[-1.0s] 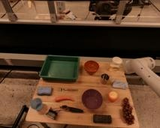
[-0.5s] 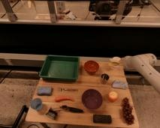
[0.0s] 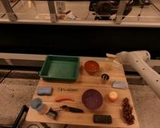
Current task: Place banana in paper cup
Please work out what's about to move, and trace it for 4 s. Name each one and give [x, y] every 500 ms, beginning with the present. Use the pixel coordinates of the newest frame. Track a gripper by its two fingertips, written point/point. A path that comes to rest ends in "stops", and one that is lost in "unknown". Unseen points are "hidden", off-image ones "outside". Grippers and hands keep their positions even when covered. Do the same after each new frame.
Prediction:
robot's right gripper: [116, 57]/[116, 56] [116, 57]/[116, 55] [118, 57]/[118, 56] [118, 56]/[118, 55] [119, 56]/[119, 55] [118, 59]/[119, 51] [117, 62]/[119, 48] [116, 62]/[118, 48] [118, 59]/[121, 44]

